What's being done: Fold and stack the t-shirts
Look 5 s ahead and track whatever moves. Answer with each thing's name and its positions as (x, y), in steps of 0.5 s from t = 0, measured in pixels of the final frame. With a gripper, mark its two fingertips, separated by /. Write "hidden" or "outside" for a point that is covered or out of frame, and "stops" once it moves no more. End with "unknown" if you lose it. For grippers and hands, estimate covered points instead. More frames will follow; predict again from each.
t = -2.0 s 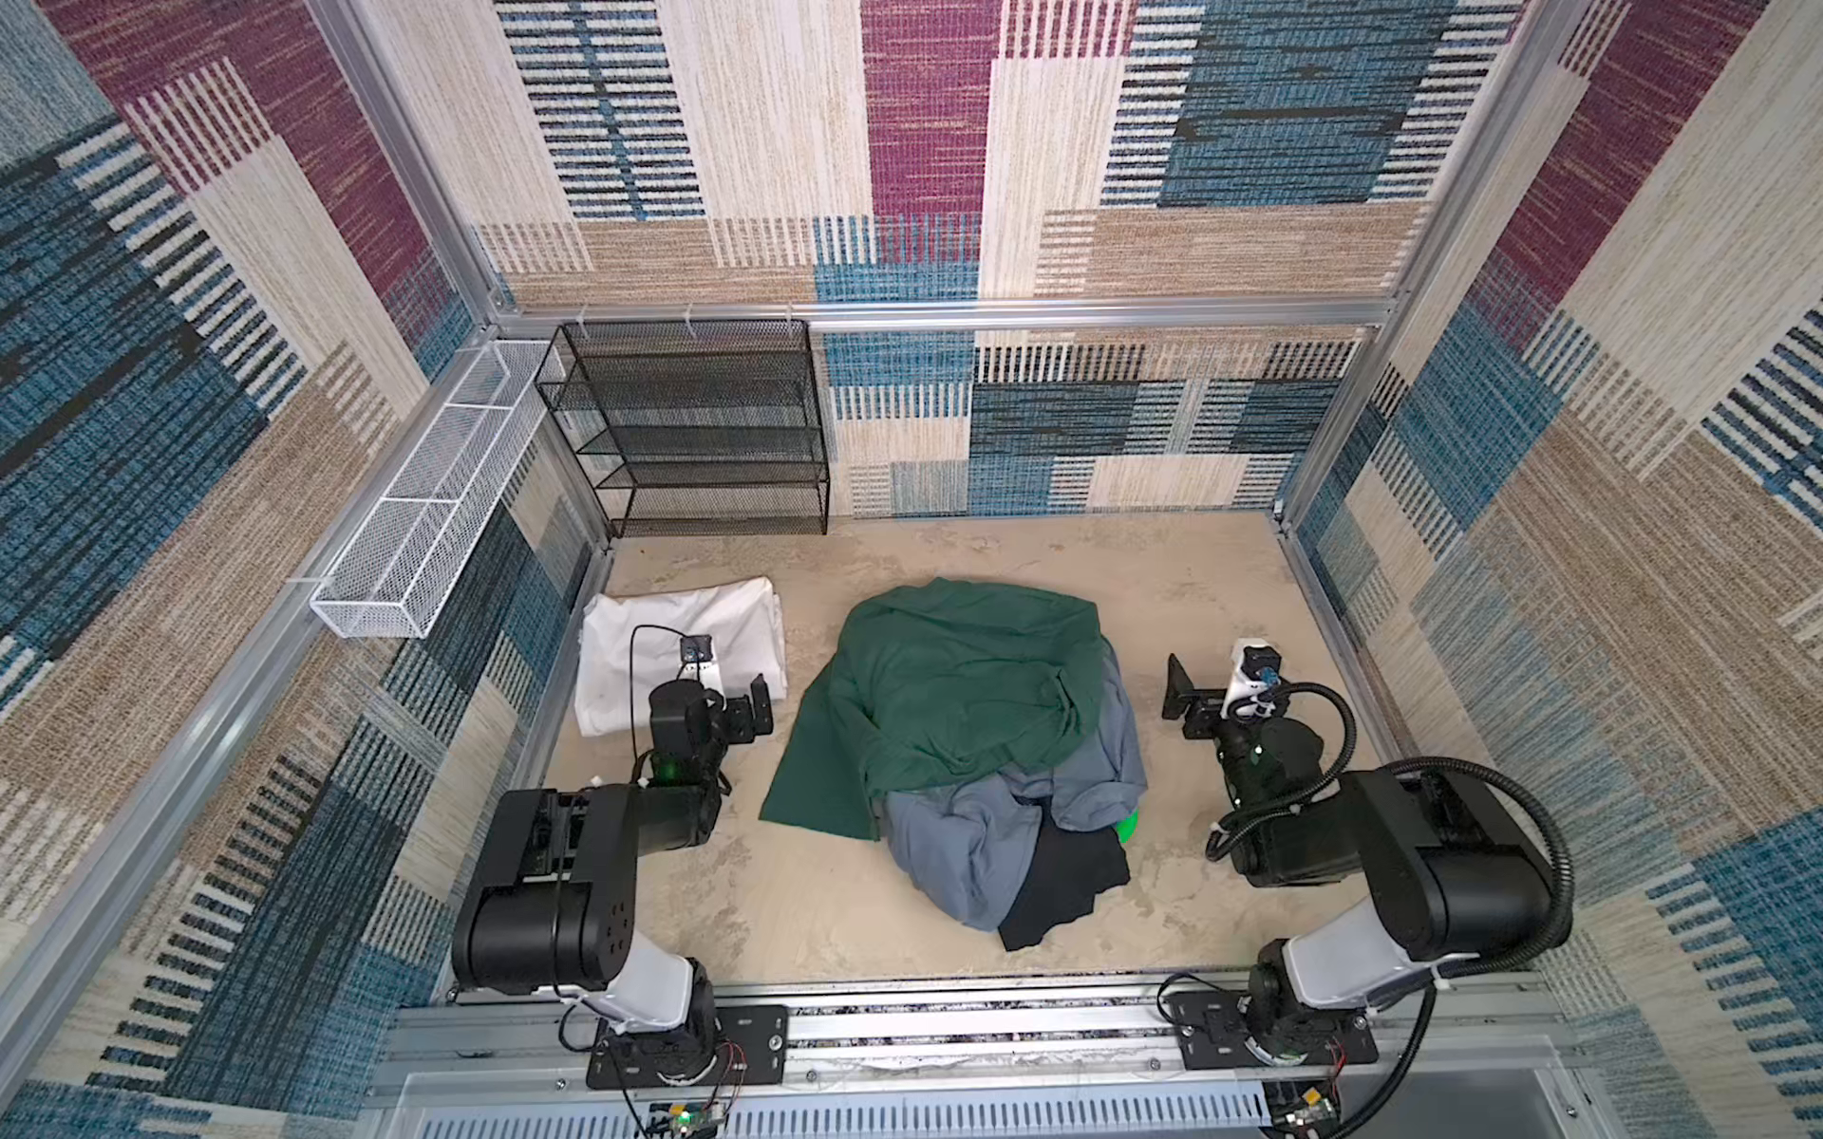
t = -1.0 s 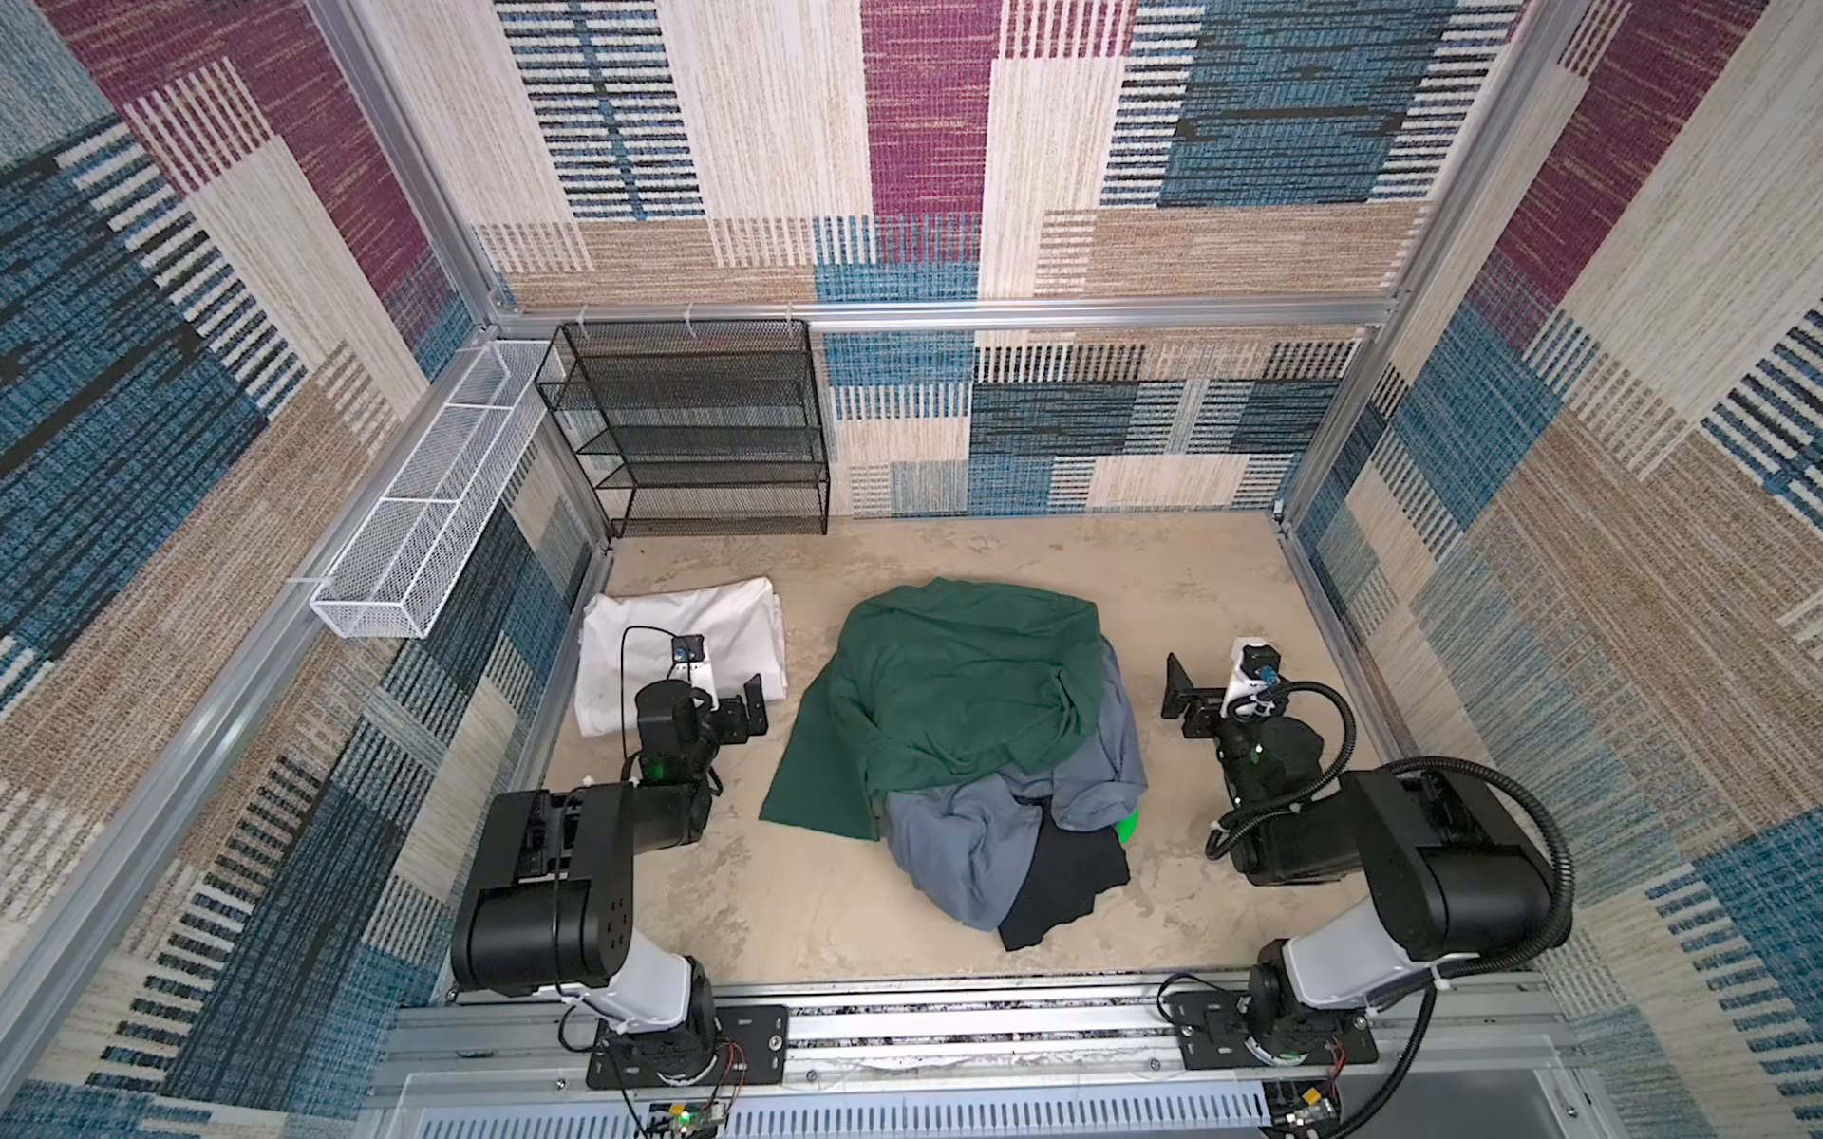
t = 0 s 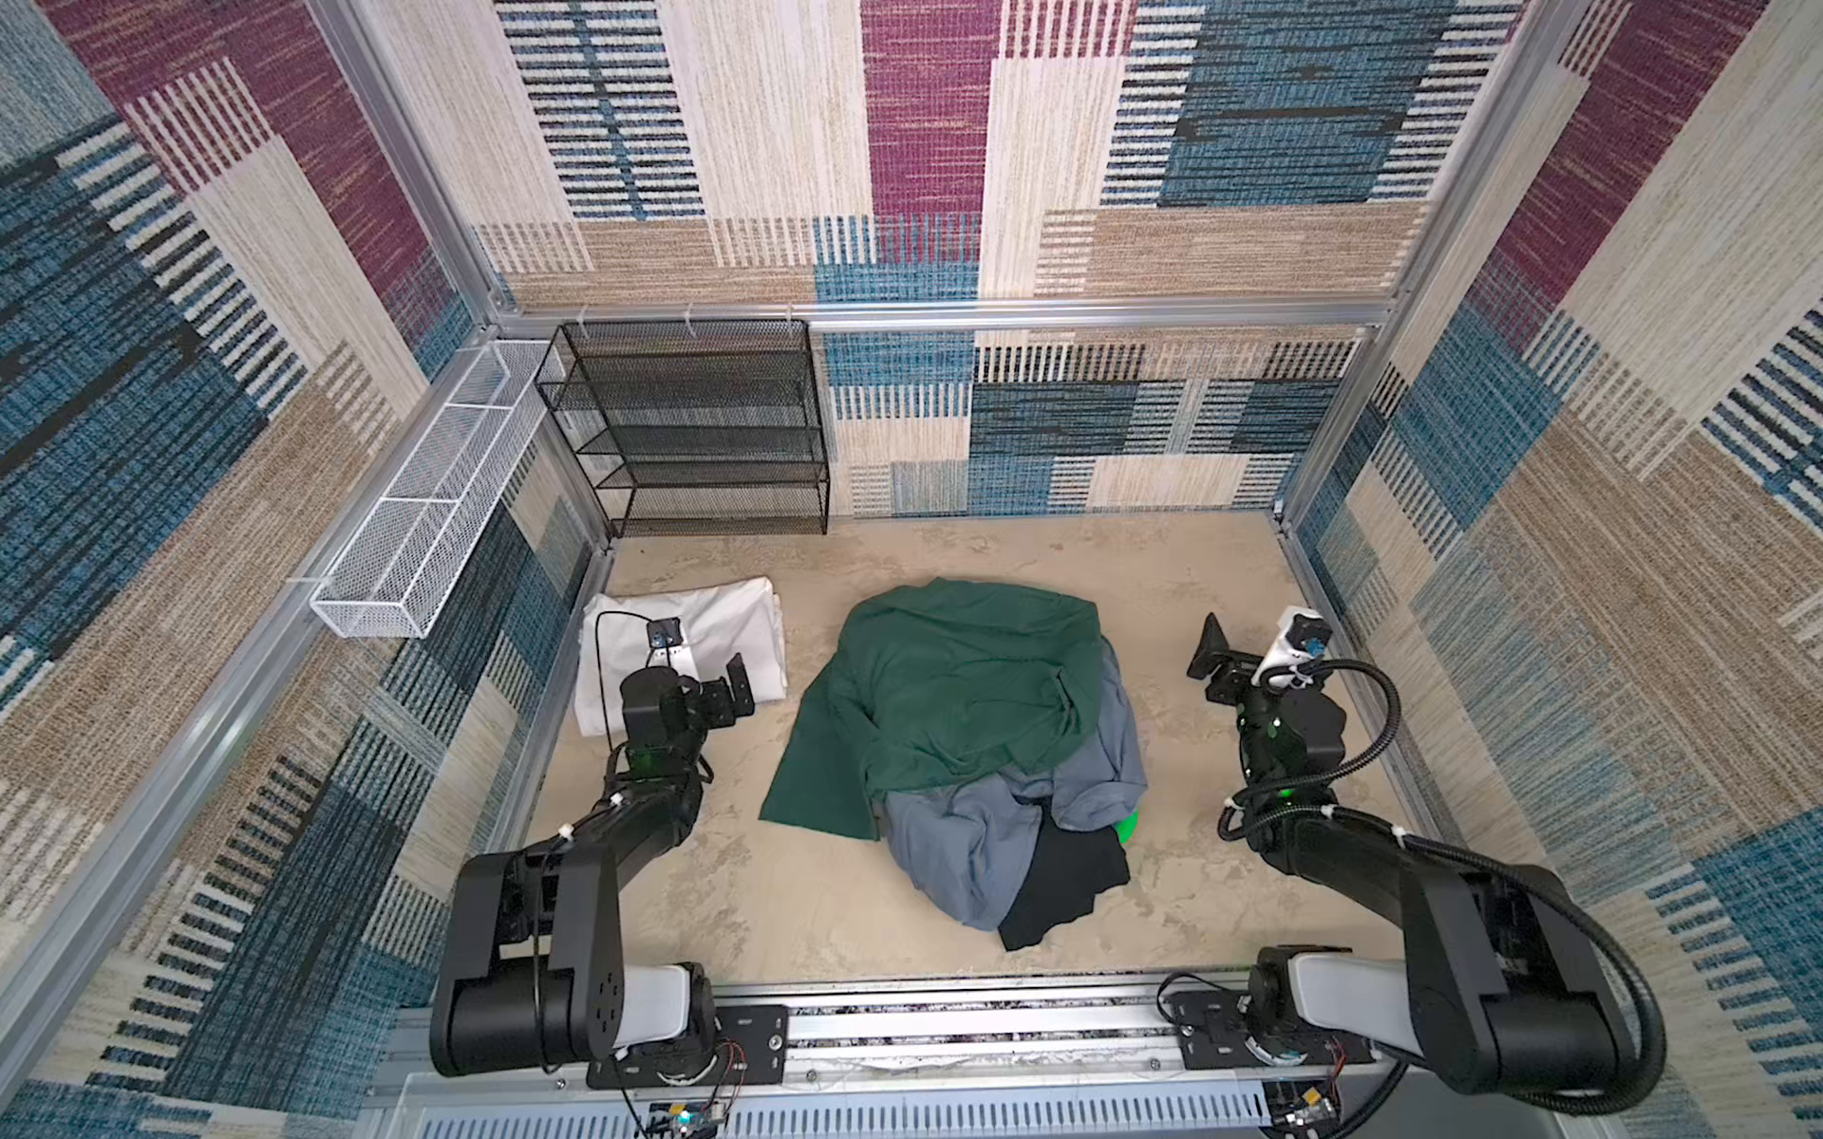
dark green t-shirt: (940, 700) (940, 700) (940, 700) (926, 703) (911, 706) (812, 690) (742, 716) (750, 730) (759, 739) stops
grey-blue t-shirt: (1008, 777) (1008, 777) (1008, 777) (1008, 777) (1008, 777) (1004, 773) (1041, 703) (1090, 657) (1101, 649) (1129, 648) (1219, 647)
black t-shirt: (1060, 868) (1060, 868) (1060, 868) (1060, 868) (1060, 868) (1060, 868) (1089, 796) (1119, 739) (1126, 729) (1154, 731) (1252, 734)
red t-shirt: hidden hidden hidden hidden hidden (934, 652) (973, 600) (1037, 552) (1051, 544) (1064, 544) (1124, 543)
bright green plastic basket: (1020, 723) (1020, 723) (1020, 723) (1020, 723) (1020, 723) (1020, 723) (1063, 664) (1113, 620) (1125, 612) (1154, 613) (1240, 610)
left gripper: (655, 658)/(738, 652) (721, 658)/(798, 655) (977, 663)/(1023, 709) (981, 646)/(1010, 673) (986, 629)/(997, 638) (762, 651)/(774, 657) (709, 666)/(720, 672) (729, 671)/(741, 677) (748, 677)/(759, 682) (758, 683)/(770, 689) (776, 683)/(787, 689)
right gripper: (1211, 612)/(1285, 621) (1171, 598)/(1211, 615) (1122, 675)/(1157, 712) (1125, 695)/(1157, 732) (1128, 715)/(1157, 752) (1095, 703)/(1109, 719) (1136, 641)/(1145, 653) (1171, 560)/(1177, 574) (1040, 555)/(1044, 584) (1032, 585)/(1040, 602) (1096, 613)/(1105, 627)

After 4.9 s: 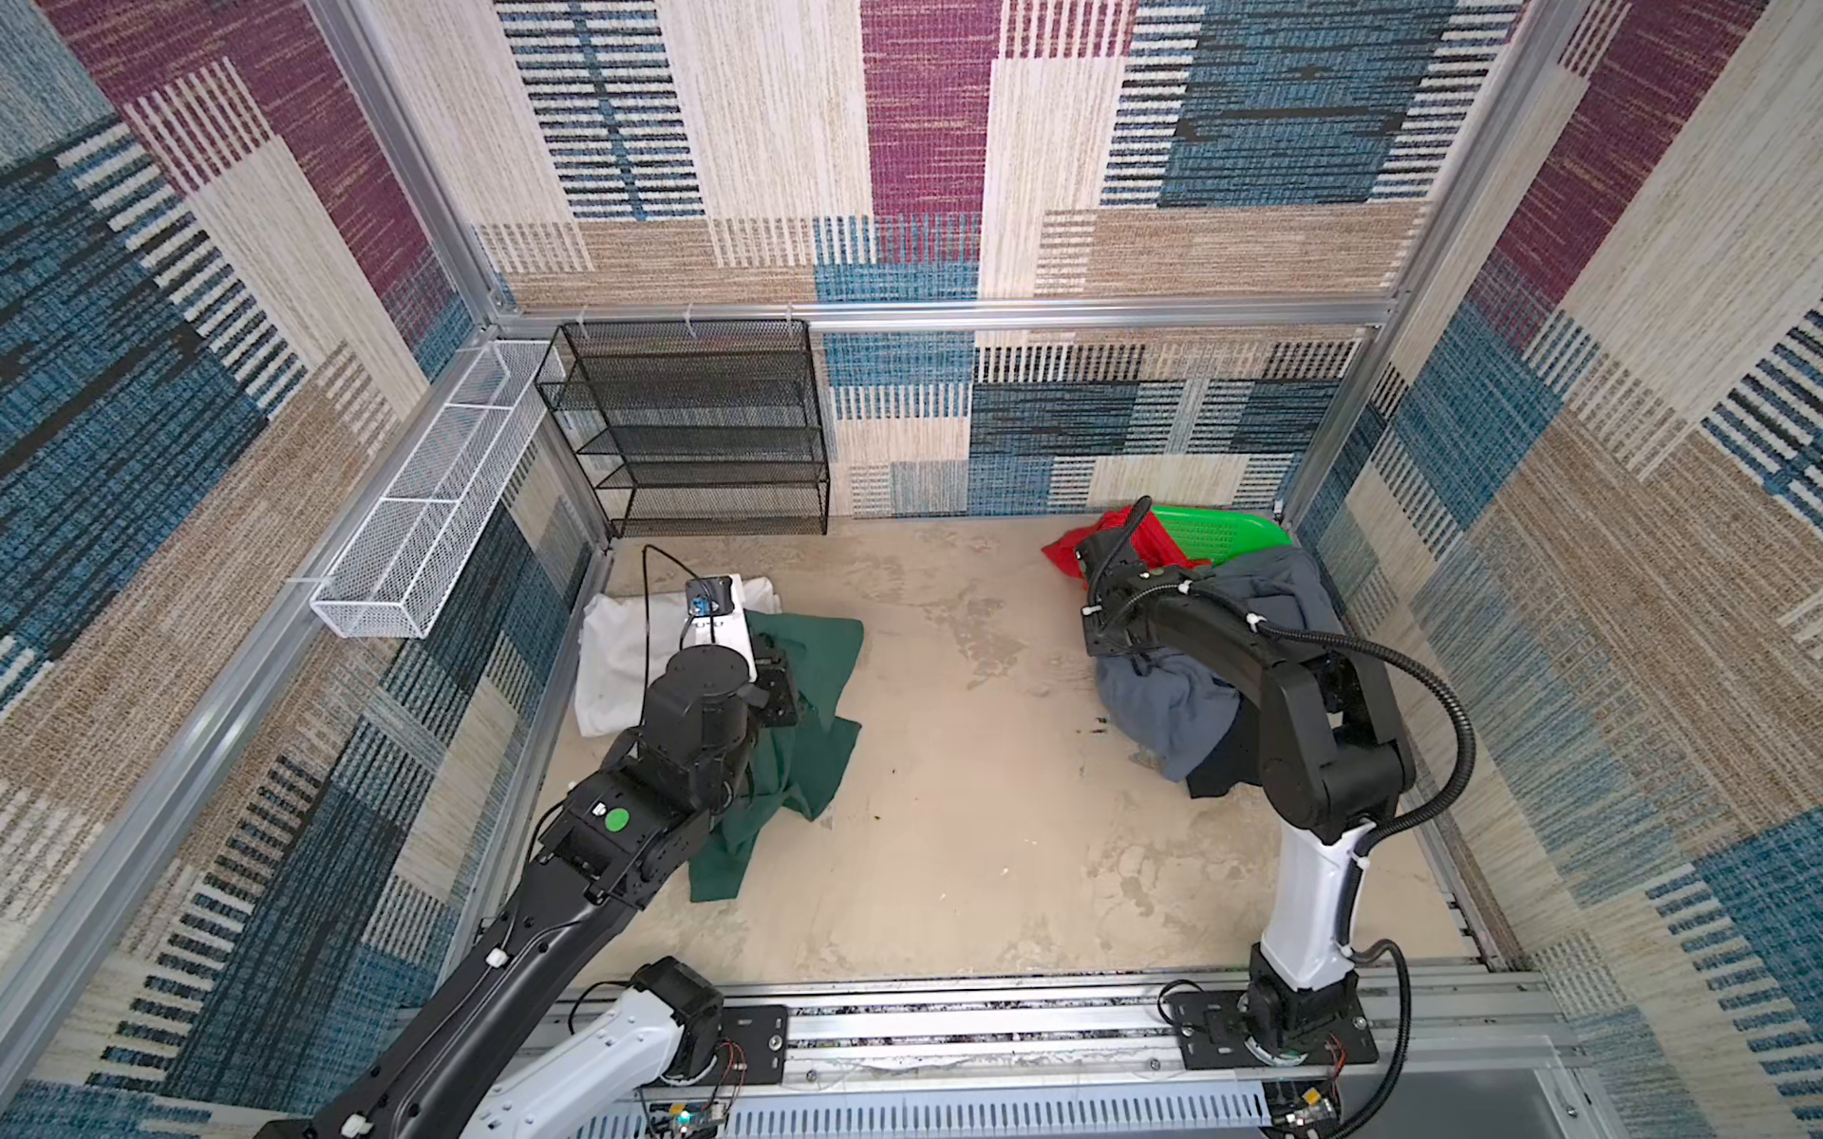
dark green t-shirt: (769, 746) (778, 744) (785, 742) (813, 732) (932, 689) (1003, 667) (1003, 669) (1003, 669) (1003, 669) (1003, 674) (1000, 693)
grey-blue t-shirt: (1211, 652) (1251, 627) (1264, 617) stops
black t-shirt: (1245, 740) (1281, 709) (1297, 694) stops
red t-shirt: (1117, 547) (1155, 529) (1168, 518) stops
bright green plastic basket: (1233, 615) (1265, 588) (1273, 578) stops
left gripper: (772, 683)/(783, 689) (792, 681)/(804, 687) (805, 676)/(816, 681) (843, 637)/(855, 643) (930, 591)/(942, 597) (956, 573)/(988, 585) (927, 669)/(958, 699) (973, 717)/(990, 758) (1000, 730)/(1005, 766) (1000, 740)/(1004, 753) (945, 717)/(953, 725)
right gripper: (1091, 615)/(1099, 629) (1118, 604)/(1127, 618) (1126, 593)/(1133, 610) (1110, 586)/(1114, 620) (1105, 645)/(1119, 679) (1093, 690)/(1117, 724) (1093, 674)/(1111, 708) (1101, 678)/(1122, 715) (1128, 679)/(1143, 723) (1138, 681)/(1151, 731) (1116, 696)/(1132, 736)

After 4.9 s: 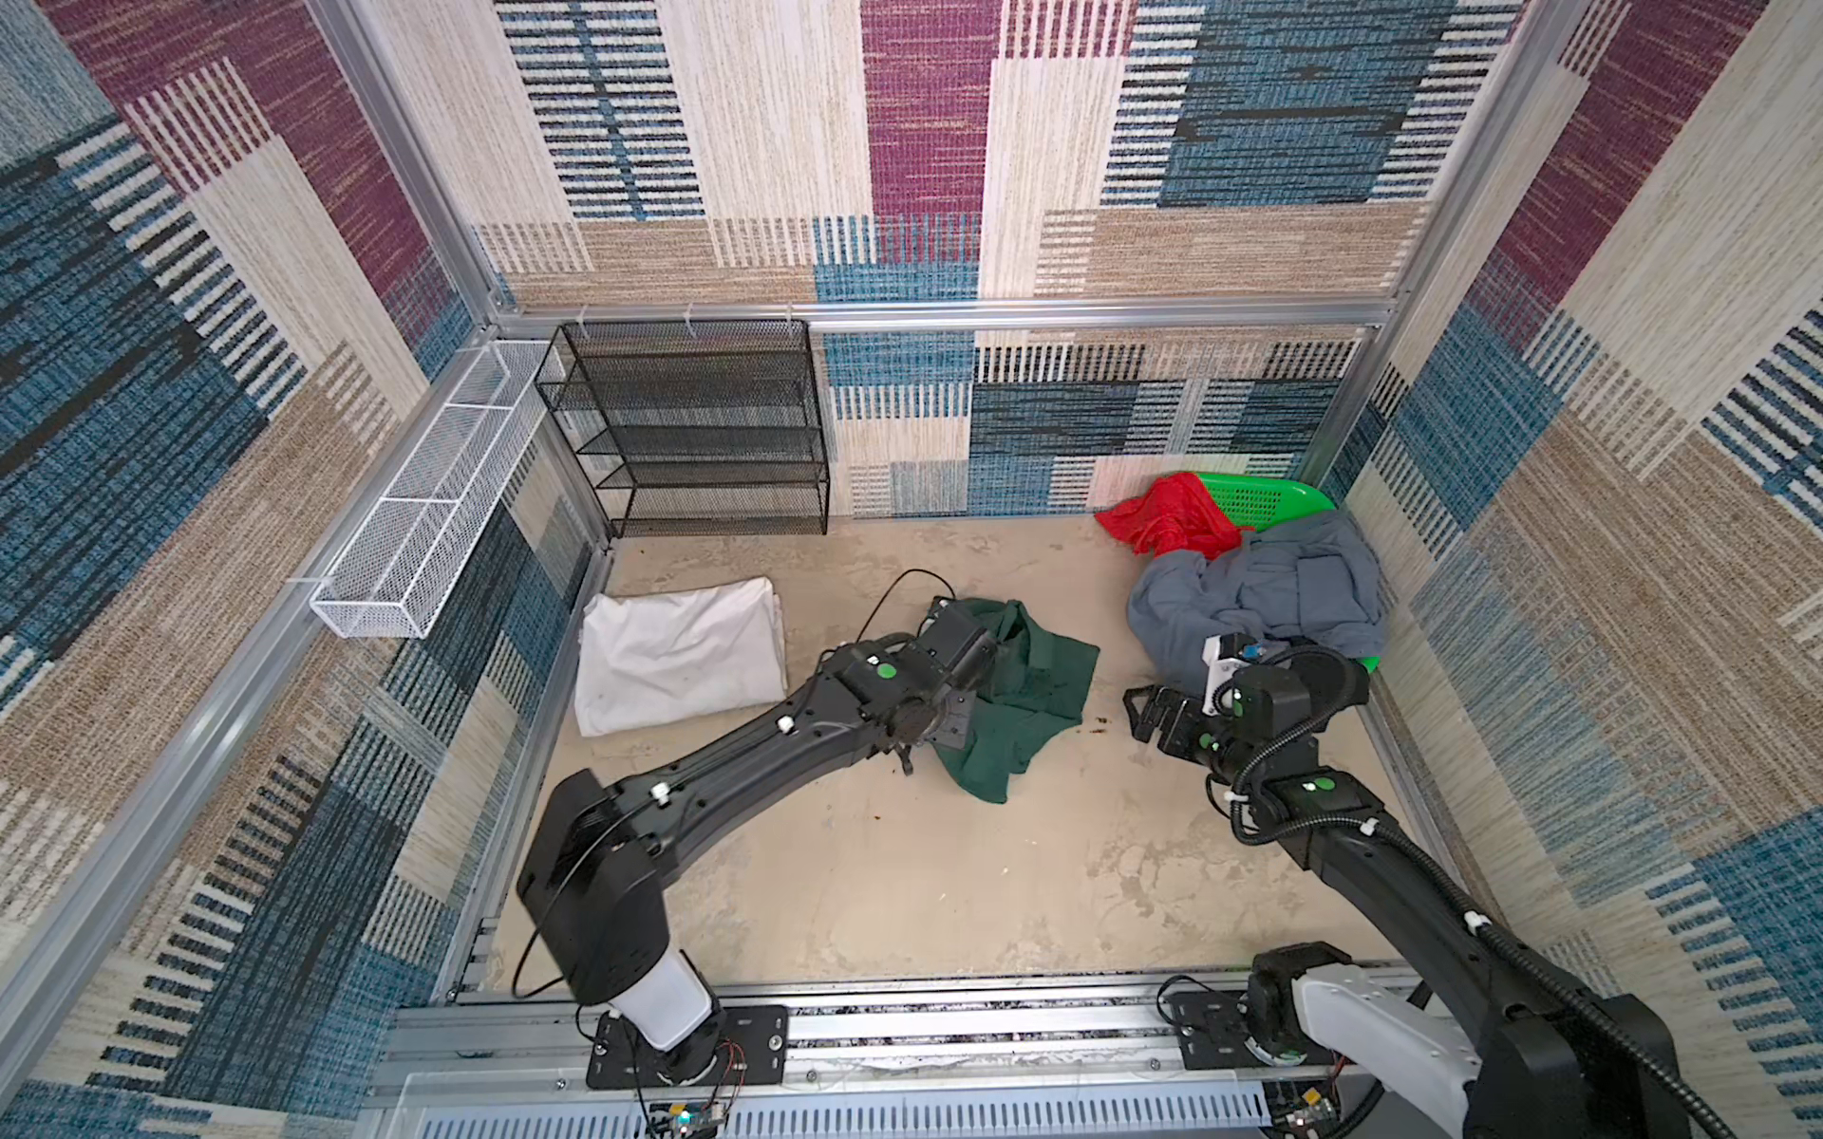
dark green t-shirt: (1006, 692) (977, 697) (946, 706) (940, 706) (959, 629) (983, 544) (969, 582) (956, 554) (940, 545) (943, 572) (931, 570)
left gripper: (957, 718)/(966, 726) (894, 715)/(903, 723) (837, 715)/(846, 723) (832, 718)/(840, 726) (830, 591)/(839, 600) (817, 481)/(826, 490) (802, 478)/(810, 487) (769, 461)/(778, 469) (716, 492)/(725, 500) (742, 443)/(751, 451) (732, 465)/(740, 473)
right gripper: (1122, 695)/(1139, 738) (1092, 702)/(1104, 731) (1057, 706)/(1065, 726) (1040, 700)/(1045, 712) (1086, 564)/(1091, 573) (1148, 458)/(1154, 467) (1151, 465)/(1157, 473) (1162, 453)/(1168, 461) (1176, 497)/(1181, 505) (1164, 425)/(1170, 433) (1193, 449)/(1199, 457)

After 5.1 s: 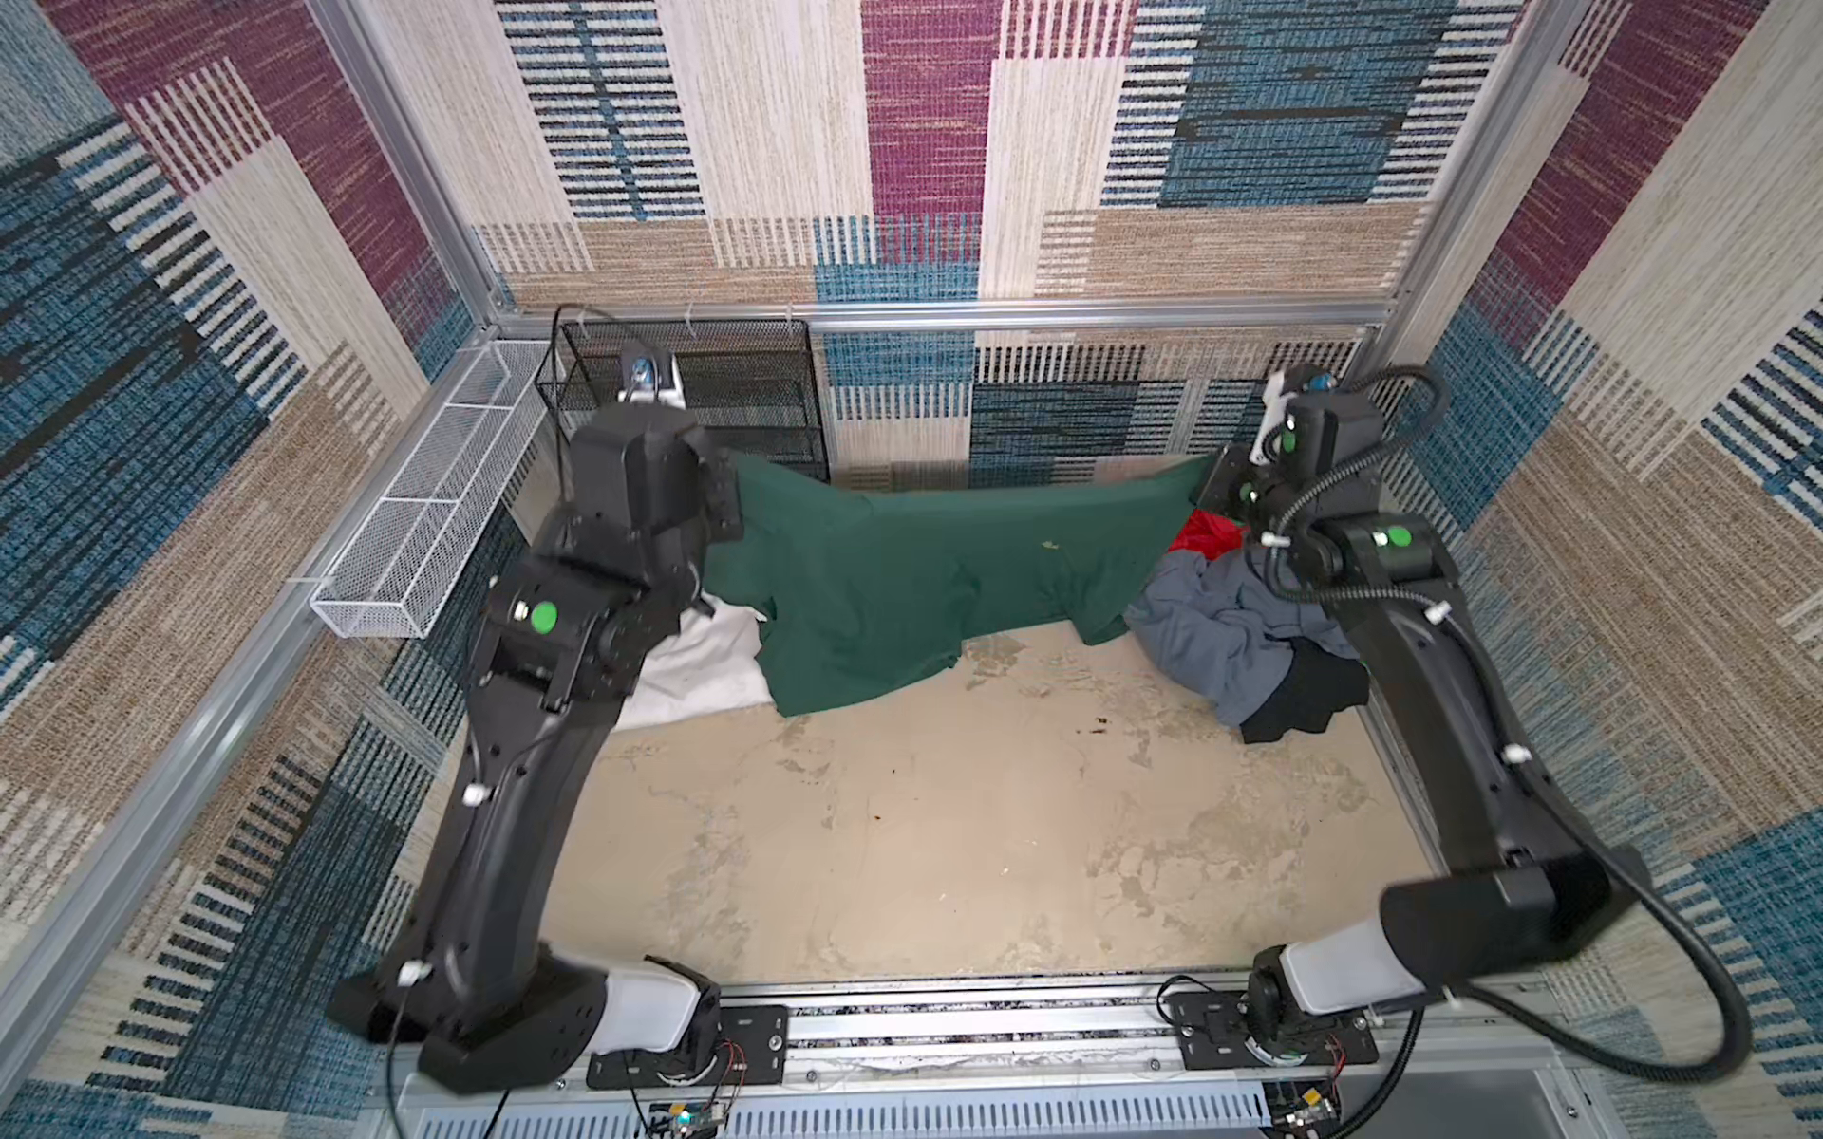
dark green t-shirt: (926, 569) (966, 686) (959, 713) (949, 740) stops
left gripper: (724, 481)/(732, 490) (769, 766)/(778, 775) (749, 818)/(767, 826) (730, 802)/(778, 810) (753, 747)/(807, 760) (771, 735)/(825, 747) (783, 726)/(837, 738) (784, 724)/(838, 735) (787, 726)/(841, 738) (787, 719)/(837, 734) (776, 709)/(815, 733)
right gripper: (1205, 470)/(1211, 478) (1194, 715)/(1199, 723) (1187, 725)/(1200, 740) (1156, 629)/(1176, 652) (1142, 564)/(1153, 578) (1157, 579)/(1167, 593) (1163, 584)/(1171, 598) (1146, 575)/(1155, 589) (1139, 576)/(1148, 590) (1123, 571)/(1131, 592) (1067, 559)/(1070, 598)

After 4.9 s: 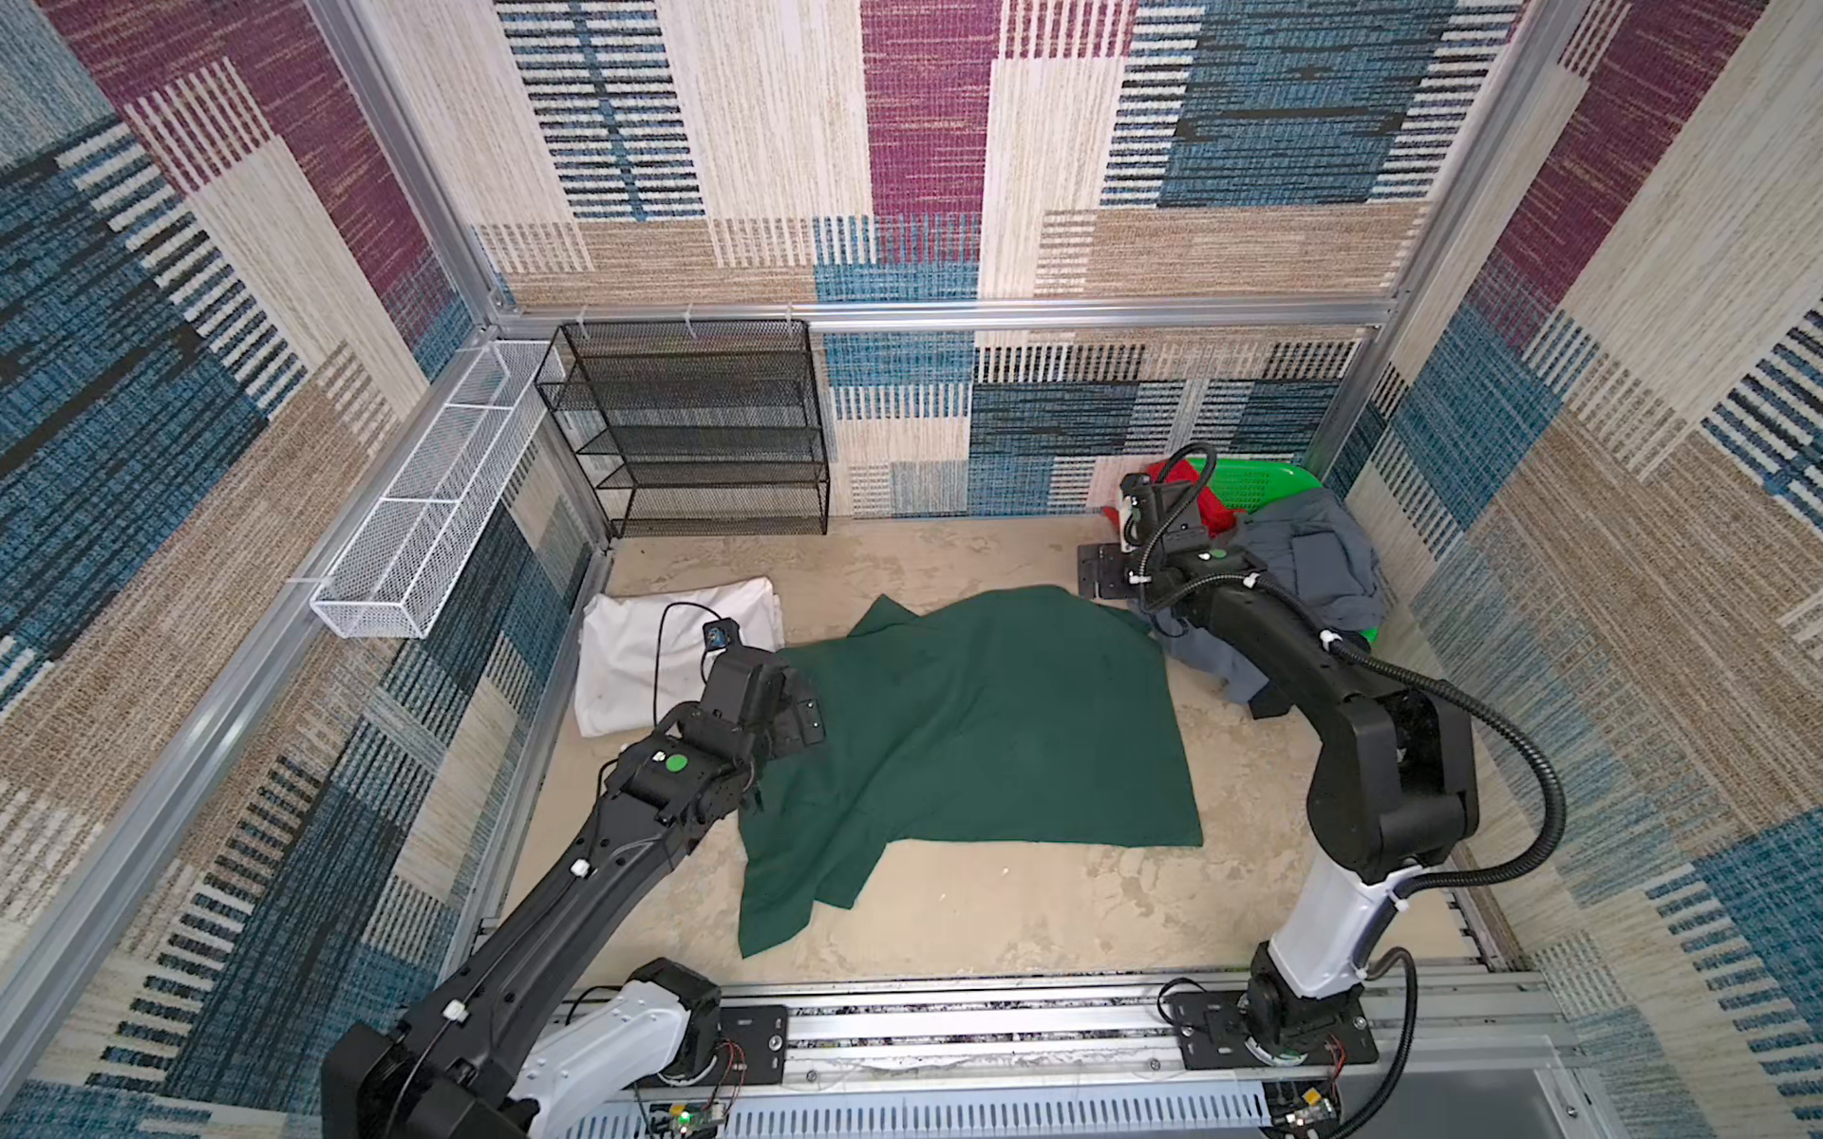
dark green t-shirt: (949, 740) (949, 740) (949, 740) (917, 763) (914, 765) (913, 765) (917, 760) (917, 760) (917, 760) (923, 756) (940, 744)
left gripper: (780, 700)/(820, 723) (763, 732)/(800, 760) (763, 769)/(780, 783) (715, 789)/(729, 800) (716, 730)/(739, 759) (719, 681)/(748, 724) (724, 671)/(753, 717) (727, 669)/(756, 715) (730, 666)/(759, 713) (744, 647)/(770, 696) (780, 607)/(800, 656)
right gripper: (1080, 552)/(1082, 592) (1031, 578)/(1034, 612) (1034, 578)/(1034, 612) (1040, 581)/(1040, 615) (1076, 605)/(1079, 631) (1104, 622)/(1110, 642) (1104, 614)/(1109, 634) (1111, 608)/(1115, 632) (1104, 611)/(1110, 627) (1105, 594)/(1111, 603) (1113, 549)/(1119, 557)

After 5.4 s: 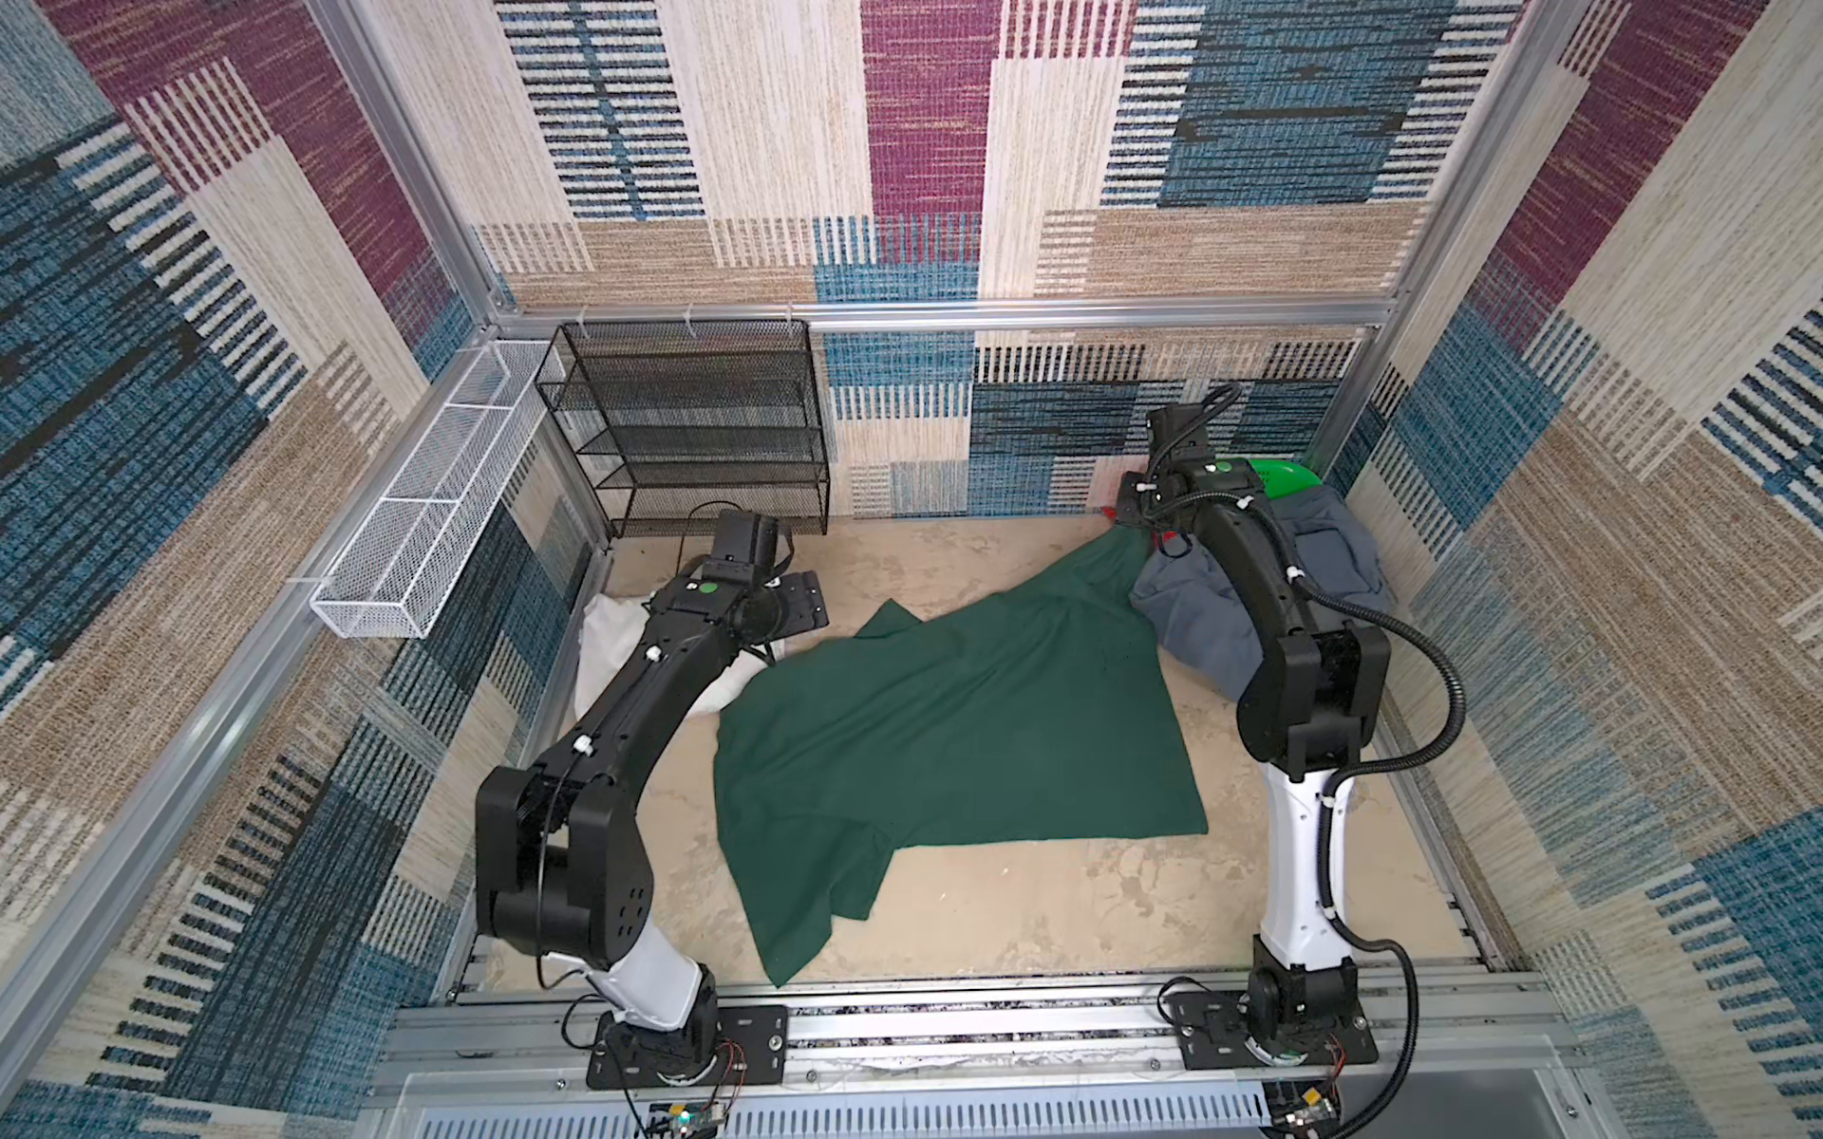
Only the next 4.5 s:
left gripper: (809, 575)/(823, 624) (835, 586)/(855, 620) (862, 598)/(886, 615) (889, 607)/(911, 611) (878, 591)/(891, 594) (852, 572)/(861, 575) (838, 546)/(848, 549) (836, 520)/(847, 523) (840, 549)/(849, 552) (821, 608)/(841, 612)
right gripper: (1120, 513)/(1125, 521) (1113, 521)/(1119, 529) (1107, 529)/(1113, 537) (1101, 535)/(1107, 544) (1109, 519)/(1115, 527) (1124, 500)/(1130, 509) (1129, 503)/(1134, 512) (1126, 510)/(1132, 519) (1125, 538)/(1131, 547) (1132, 567)/(1138, 586)

